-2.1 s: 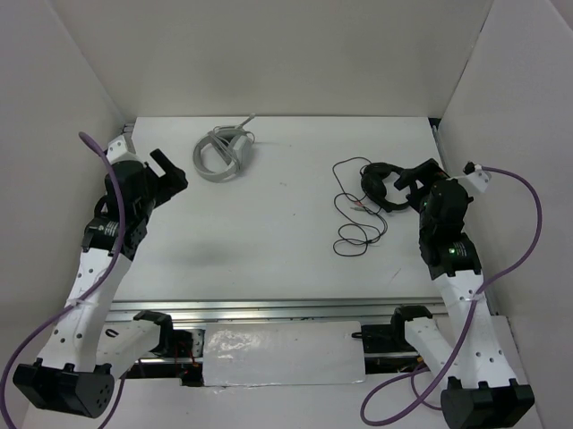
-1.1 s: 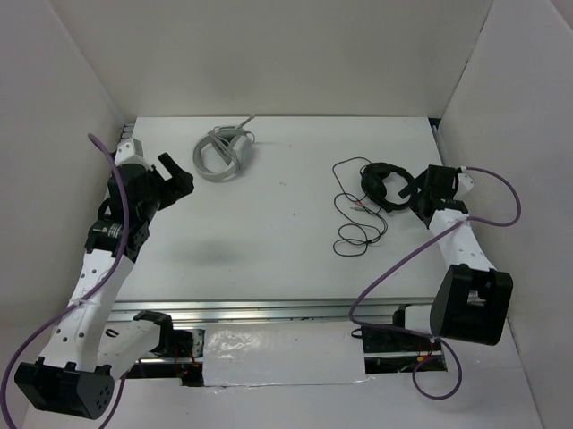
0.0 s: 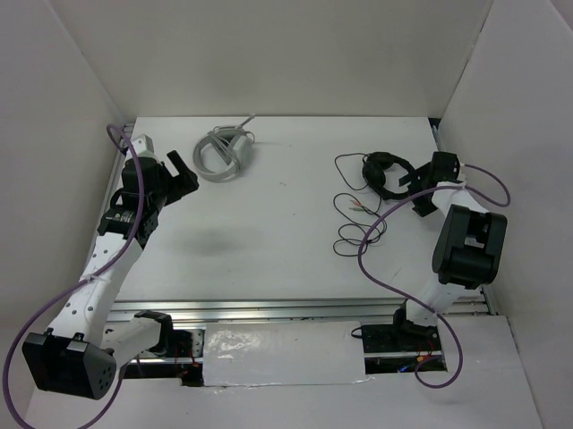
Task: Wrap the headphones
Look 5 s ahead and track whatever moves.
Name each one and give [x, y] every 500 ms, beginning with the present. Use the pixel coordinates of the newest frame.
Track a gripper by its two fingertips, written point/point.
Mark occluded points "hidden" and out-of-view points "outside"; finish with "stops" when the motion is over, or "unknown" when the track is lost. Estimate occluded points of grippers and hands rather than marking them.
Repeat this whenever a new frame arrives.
black headphones: [389, 175] [389, 175] [366, 176] [312, 185] [295, 222] [288, 223] [286, 227] [283, 223] [277, 209] [257, 182] [219, 103]
thin black headphone cable: [358, 211] [358, 211] [358, 214] [356, 221] [347, 229] [347, 230] [345, 232] [345, 232] [345, 231] [341, 222] [326, 191]
robot's left gripper: [167, 187]/[194, 174] [167, 188]/[195, 175] [173, 183]/[201, 173] [229, 181]/[250, 189] [261, 198]/[276, 211] [264, 201]/[271, 205] [263, 200]/[271, 204] [260, 197]/[267, 201] [251, 189]/[256, 191] [221, 182]/[225, 181] [183, 117]/[187, 114]
robot's right gripper: [402, 186]/[414, 208] [401, 186]/[410, 202] [404, 183]/[404, 183] [325, 164]/[326, 164] [296, 181]/[296, 181] [277, 196]/[277, 196] [277, 195]/[277, 194] [273, 189]/[273, 188] [265, 203]/[267, 169] [302, 164]/[336, 139] [304, 215]/[332, 202]

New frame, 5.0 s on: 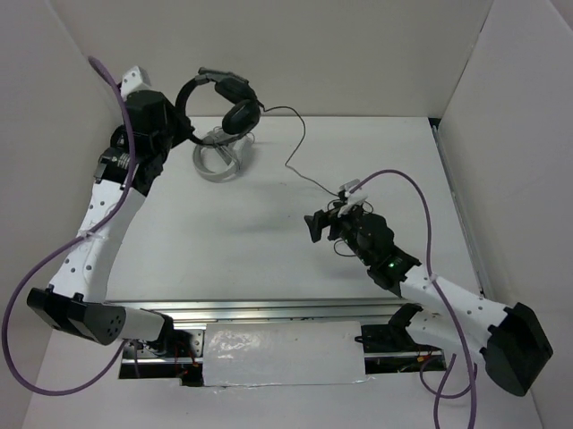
black headphones: [220, 105] [191, 54] [180, 48] [169, 47] [153, 43] [185, 90] [262, 181] [279, 214] [274, 186] [264, 158] [261, 159]
thin black headphone cable: [327, 192] [308, 179] [304, 179] [303, 180] [301, 178] [312, 188] [328, 207] [330, 203] [336, 219] [323, 226] [320, 228]
robot's left gripper: [184, 121]/[189, 118] [160, 68]/[164, 65] [144, 56]/[148, 54] [137, 61]/[141, 58] [122, 48]/[125, 45] [143, 62]/[146, 61] [239, 163]/[242, 164] [253, 201]/[257, 202] [243, 183]/[247, 183] [232, 169]/[236, 167] [215, 147]/[219, 145]
robot's right gripper: [305, 215]/[333, 202] [312, 174]/[339, 161] [306, 189]/[330, 173] [313, 207]/[336, 190] [307, 195]/[320, 183] [318, 194]/[318, 194] [328, 153]/[328, 153] [327, 135]/[327, 135] [293, 161]/[293, 161] [248, 209]/[248, 209] [266, 250]/[266, 250]

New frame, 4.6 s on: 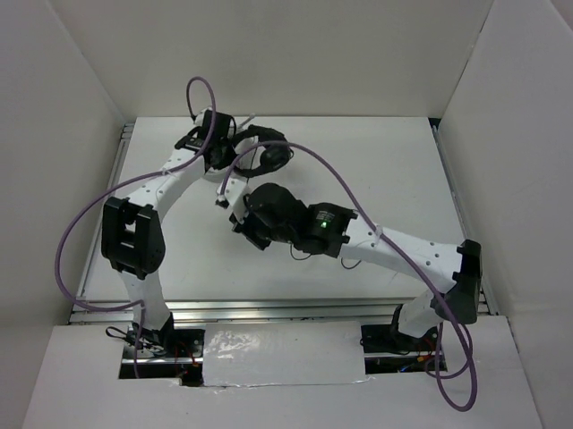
black headphones: [262, 150] [261, 161] [260, 172] [264, 191] [267, 197] [263, 177] [254, 159] [245, 137] [232, 94] [221, 79] [214, 76]
thin black headphone cable: [318, 228] [320, 228] [323, 227] [328, 219] [328, 218] [328, 222] [314, 218] [297, 211] [277, 196] [274, 181] [270, 182]
robot's left gripper: [229, 161]/[232, 159] [206, 144]/[210, 142] [223, 145]/[226, 144] [237, 184]/[241, 185] [230, 184]/[234, 185] [223, 173]/[227, 173] [227, 176]/[231, 175] [211, 151]/[214, 150] [198, 103]/[201, 101] [187, 90]/[191, 89] [179, 89]/[182, 88]
robot's right gripper: [242, 231]/[242, 231] [273, 245]/[273, 245] [284, 202]/[284, 202] [292, 158]/[293, 157] [296, 165]/[296, 165] [270, 180]/[271, 179] [244, 200]/[249, 196] [253, 229]/[277, 207] [284, 229]/[305, 209] [280, 249]/[302, 235] [277, 254]/[298, 234]

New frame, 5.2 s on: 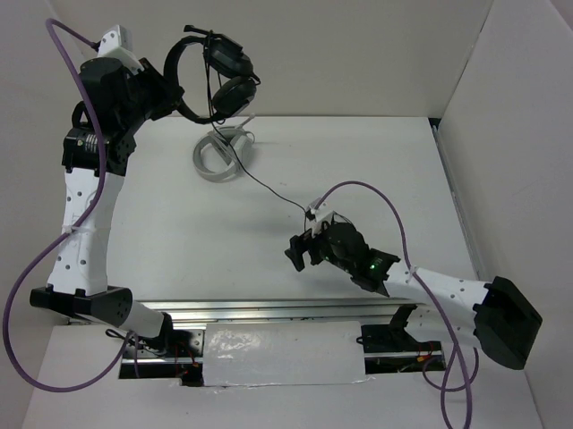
black headphones: [212, 76] [219, 88] [238, 140] [268, 193] [275, 200] [268, 186] [279, 215] [276, 175] [256, 143] [247, 128] [246, 129]
thin black headphone cable: [269, 183] [276, 183] [307, 178] [321, 172] [319, 174] [311, 179] [328, 171] [319, 183] [295, 197] [276, 197] [279, 196]
robot's left gripper: [179, 89]/[182, 88] [183, 89]/[186, 88] [199, 117]/[202, 117] [252, 193]/[255, 194] [244, 196]/[247, 197] [234, 184]/[238, 184] [249, 208]/[252, 209] [247, 188]/[250, 188] [226, 140]/[229, 139] [210, 145]/[214, 143] [215, 143]/[218, 142]
robot's right gripper: [286, 250]/[309, 234] [291, 239]/[293, 238] [327, 185]/[327, 185] [346, 110]/[346, 110] [326, 133]/[326, 133] [316, 148]/[316, 148] [344, 110]/[344, 110] [318, 118]/[318, 118] [272, 200]/[272, 200] [239, 201]/[239, 201] [262, 205]/[262, 205]

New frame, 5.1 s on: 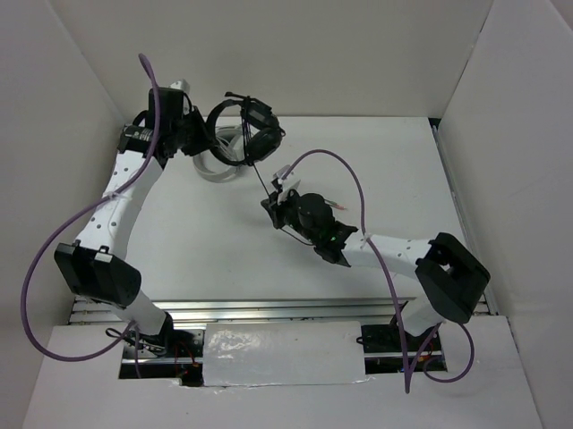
black headphones: [246, 130] [242, 108] [225, 78] [223, 99] [257, 167] [273, 195] [263, 179] [253, 151] [240, 114] [230, 88] [228, 81]
thin black headphone cable: [280, 197] [274, 189] [247, 153] [272, 156] [300, 150] [308, 147] [301, 156] [266, 192] [243, 173] [231, 124] [233, 121]
robot's left gripper: [214, 143]/[217, 142] [213, 122]/[216, 121] [200, 77]/[203, 77] [199, 102]/[202, 102] [234, 165]/[237, 166] [246, 199]/[249, 200] [230, 184]/[233, 184] [223, 163]/[226, 162] [210, 133]/[213, 131] [199, 104]/[202, 102] [197, 99]/[200, 97]
robot's right gripper: [262, 201]/[262, 201] [254, 199]/[259, 196] [250, 197]/[257, 193] [272, 175]/[272, 175] [317, 115]/[317, 115] [326, 114]/[326, 114] [304, 133]/[304, 133] [251, 185]/[251, 185] [245, 205]/[247, 202] [230, 190]/[255, 177] [242, 193]/[267, 186]

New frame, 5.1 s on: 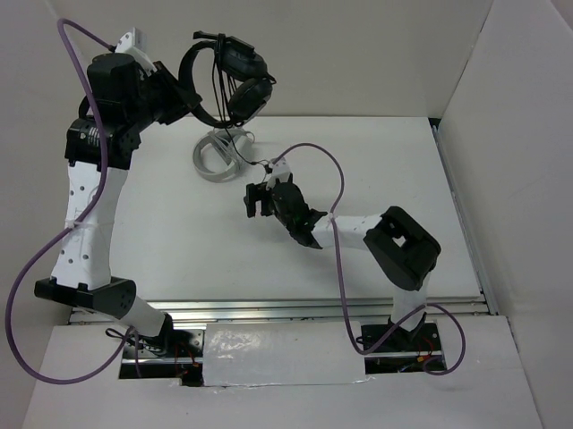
black headphones: [227, 80] [228, 80] [240, 123] [272, 192] [277, 207] [283, 188] [281, 185] [283, 168] [281, 160] stops
thin black headphone cable: [233, 121] [233, 121] [263, 153] [294, 169] [291, 177] [285, 185] [286, 186] [290, 169] [289, 160] stops
robot's left gripper: [197, 98]/[200, 96] [198, 97]/[201, 96] [214, 134]/[217, 133] [241, 191]/[245, 192] [246, 206]/[249, 206] [255, 190]/[258, 190] [251, 195]/[254, 195] [254, 175]/[257, 175] [252, 168]/[255, 168] [250, 161]/[253, 160] [252, 161]/[255, 161]
robot's right gripper: [244, 198]/[270, 190] [256, 196]/[256, 196] [309, 161]/[310, 160] [331, 132]/[333, 132] [320, 132]/[321, 132] [278, 182]/[279, 181] [269, 214]/[270, 213] [262, 205]/[277, 202] [272, 195]/[304, 187] [308, 163]/[343, 156] [289, 149]/[317, 135]

